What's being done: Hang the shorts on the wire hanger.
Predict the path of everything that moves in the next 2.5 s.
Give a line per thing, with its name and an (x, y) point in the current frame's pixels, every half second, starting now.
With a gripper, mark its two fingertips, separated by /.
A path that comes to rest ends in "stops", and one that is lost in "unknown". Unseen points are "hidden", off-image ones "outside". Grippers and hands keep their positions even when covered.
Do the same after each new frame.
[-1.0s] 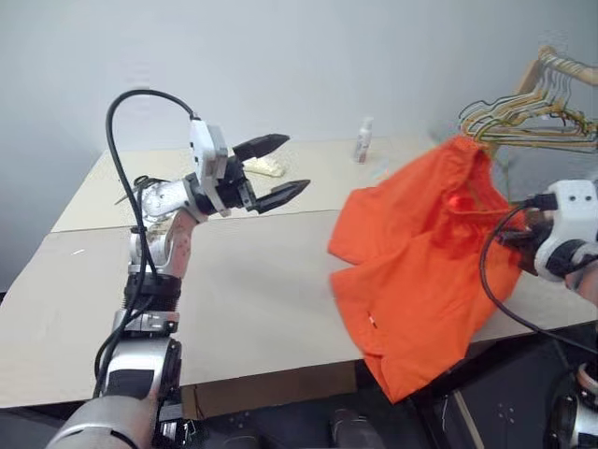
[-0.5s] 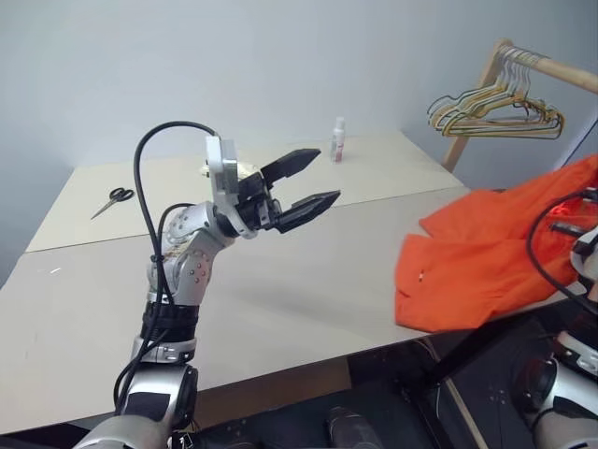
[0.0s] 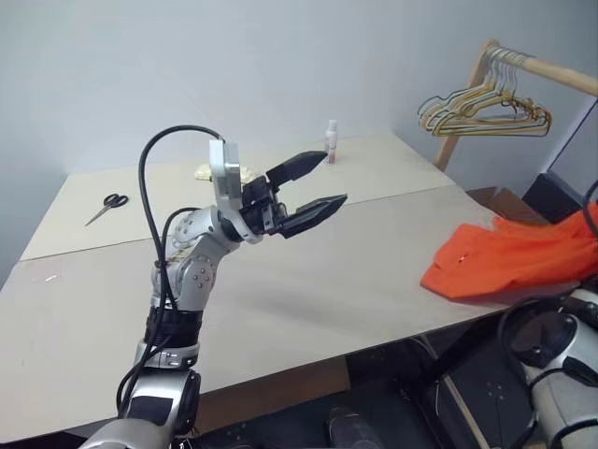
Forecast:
orange shorts: (533, 253) (533, 253) (533, 254) (534, 254) (529, 258) (523, 263)
left gripper: (327, 153)/(348, 195) (327, 155)/(347, 198) (329, 155)/(346, 200) (332, 160)/(347, 210) (312, 166)/(328, 211) (284, 173)/(304, 212)

